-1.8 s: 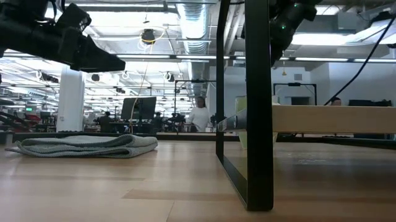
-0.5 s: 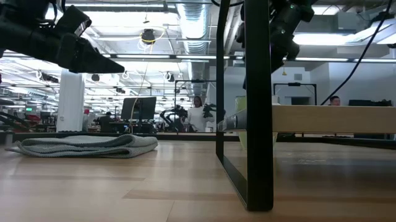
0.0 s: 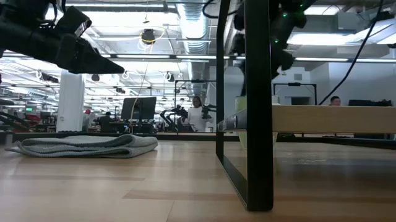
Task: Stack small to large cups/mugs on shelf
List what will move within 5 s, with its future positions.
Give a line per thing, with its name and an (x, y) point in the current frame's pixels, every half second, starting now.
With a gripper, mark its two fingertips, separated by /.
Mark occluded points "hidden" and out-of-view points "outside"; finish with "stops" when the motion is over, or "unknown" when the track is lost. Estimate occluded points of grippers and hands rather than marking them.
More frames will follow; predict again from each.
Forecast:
light green and white mug: (259, 122) (259, 122) (260, 121) (261, 113) (303, 81) (348, 49) (378, 35) (390, 43) (393, 49) hidden hidden
robot's left gripper: (123, 70)/(122, 70) (123, 71)/(122, 72) (123, 72)/(122, 72) (123, 72)/(122, 72) (121, 77)/(120, 77) stops
robot's right gripper: (245, 103)/(240, 103) (247, 118)/(242, 117) (246, 117)/(244, 117) (250, 109)/(250, 109) (267, 70)/(267, 71) (315, 36)/(314, 38) (371, 38)/(370, 40) outside outside outside outside

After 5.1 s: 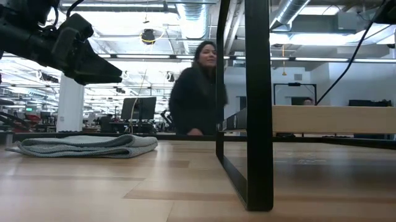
robot's left gripper: (121, 79)/(120, 73) (121, 79)/(119, 73) (121, 79)/(119, 73) (121, 79)/(119, 73) (120, 81)/(118, 75) (119, 83)/(117, 78) (119, 82)/(117, 78) (120, 82)/(117, 78) (124, 70)/(122, 67) (125, 66)/(121, 62) (126, 68)/(124, 64)
robot's right gripper: outside outside outside outside outside/(386, 55) (348, 5)/(337, 16) outside outside/(311, 0) (303, 16)/(303, 25) (289, 36)/(289, 42) (290, 47)/(291, 52)

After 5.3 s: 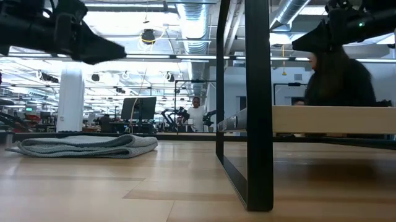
robot's left gripper: (125, 54)/(123, 49) (107, 48)/(104, 42) (102, 64)/(98, 58) (101, 66)/(98, 59) (94, 52)/(75, 37) (76, 52)/(47, 25) (69, 42)/(42, 11) (45, 56)/(23, 29) outside outside outside

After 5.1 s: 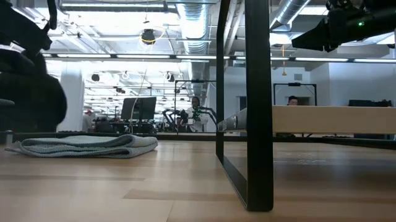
teal speckled mug: hidden hidden (85, 71) (144, 13) (201, 5) (256, 5) (282, 6) (302, 8) (317, 15) (311, 33) (305, 43)
folded grey towel: (85, 147) (94, 145) (131, 140) (134, 144) stops
robot's left gripper: outside outside (88, 69)/(88, 68) (142, 16)/(142, 15) (191, 10)/(191, 10) (239, 7)/(239, 6) (261, 4)/(262, 4) (277, 18)/(277, 18) (290, 26)/(291, 26) (272, 45)/(272, 44) (265, 67)/(265, 66)
robot's right gripper: (290, 48)/(291, 51) (291, 53)/(292, 56) (292, 60)/(292, 63) (292, 60)/(293, 63) (293, 64)/(294, 68) (298, 76)/(299, 79) (300, 78)/(300, 81) stops

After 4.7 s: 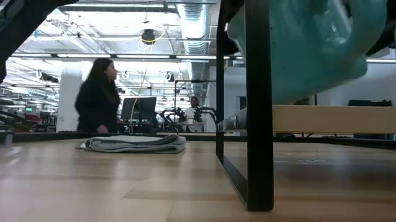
teal speckled mug: (303, 42) (307, 43) (312, 44) (318, 45) (326, 49) (329, 50) stops
robot's left gripper: (267, 61)/(267, 60) (264, 66)/(264, 65) (268, 68)/(268, 67) (268, 68)/(271, 62) (278, 64)/(281, 57) (288, 60)/(291, 53) (288, 59)/(291, 52) (289, 58)/(293, 51) (287, 63)/(296, 44) (269, 16)/outside outside

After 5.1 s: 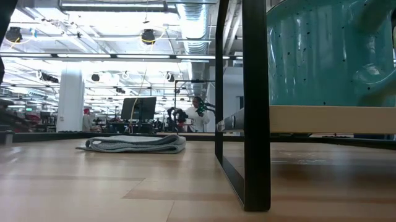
robot's left gripper: outside outside outside outside (102, 23)/(97, 18) (100, 40)/(93, 37) (105, 48)/(103, 48) (108, 65)/(108, 63) (109, 66)/(109, 64) (109, 66)/(109, 65) (110, 71)/(110, 70)
robot's right gripper: (302, 80)/(301, 83) (302, 78)/(300, 81) (299, 69)/(296, 73) (300, 52)/(293, 59) (298, 56)/(290, 61) (312, 60)/(297, 65) (312, 65)/(301, 69) (315, 76)/(303, 80) (318, 75)/(304, 78) (312, 66)/(304, 71) (308, 67)/(303, 73)

